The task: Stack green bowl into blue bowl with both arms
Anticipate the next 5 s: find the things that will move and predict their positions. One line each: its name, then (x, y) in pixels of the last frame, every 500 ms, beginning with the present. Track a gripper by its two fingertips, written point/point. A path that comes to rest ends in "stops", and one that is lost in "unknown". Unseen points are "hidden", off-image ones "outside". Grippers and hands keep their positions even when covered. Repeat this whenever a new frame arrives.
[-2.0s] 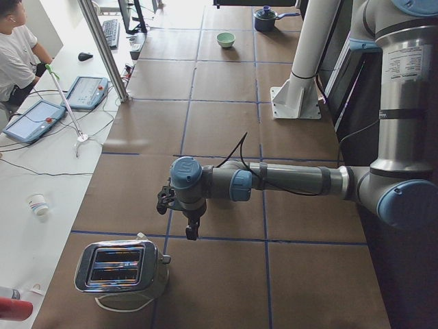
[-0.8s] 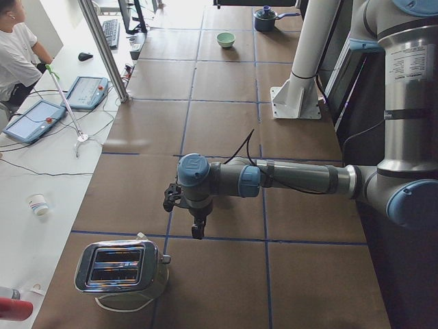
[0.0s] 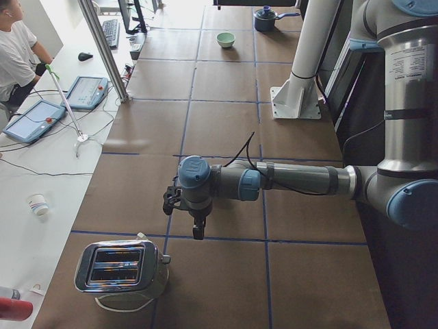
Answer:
robot's left gripper: (202, 235)/(205, 211) (205, 223)/(209, 200) (212, 203)/(214, 183) (214, 208)/(216, 189) (216, 201)/(218, 186) (209, 171)/(209, 170) (219, 108)/(219, 108) (227, 100)/(227, 100) (229, 104)/(229, 103) (227, 104)/(226, 97) (220, 95)/(218, 81)
robot's right gripper: (221, 12)/(220, 7) (221, 14)/(221, 9) (221, 16)/(219, 11) (221, 16)/(220, 11) (222, 16)/(220, 11) (222, 16)/(220, 11) (221, 16)/(220, 11) (221, 17)/(220, 12) (222, 17)/(220, 12) (222, 19)/(220, 14) (224, 28)/(223, 24)

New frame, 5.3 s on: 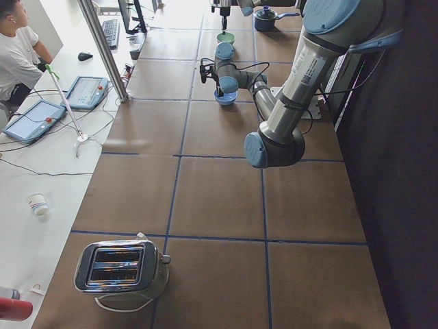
green bowl: (226, 40) (226, 40) (224, 42) (222, 43) hidden hidden hidden (225, 90) (225, 92) stops
robot's left gripper: (219, 96)/(217, 81) (219, 96)/(217, 82) (218, 94)/(216, 79) (212, 83)/(210, 67) (209, 81)/(206, 64) (209, 83)/(206, 66) (209, 83)/(206, 66) (209, 83)/(207, 66) (209, 83)/(207, 67) (210, 88)/(207, 71) (210, 90)/(207, 74)
robot's right gripper: (225, 37)/(224, 33) (226, 42)/(225, 39) (226, 43)/(226, 43) (221, 53)/(221, 53) (222, 75)/(222, 75) (228, 87)/(228, 87) (229, 89)/(229, 89) (228, 89)/(228, 89) (228, 91)/(228, 90) (227, 88)/(230, 85) (225, 66)/(230, 64)

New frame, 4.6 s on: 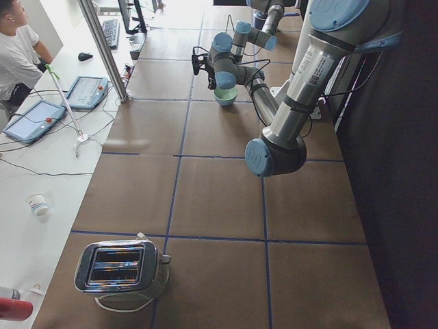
robot's left gripper: (210, 88)/(207, 72) (210, 92)/(207, 75) (204, 119)/(204, 103) (193, 162)/(199, 144) (184, 208)/(194, 187) (196, 224)/(204, 200) (202, 224)/(207, 199) (202, 222)/(207, 198) (202, 219)/(208, 195) stops
robot's right gripper: (227, 85)/(231, 82) (223, 61)/(228, 59) (216, 36)/(220, 32) (216, 18)/(216, 13) (222, 6)/(219, 2) (224, 5)/outside (225, 5)/(223, 0) stops

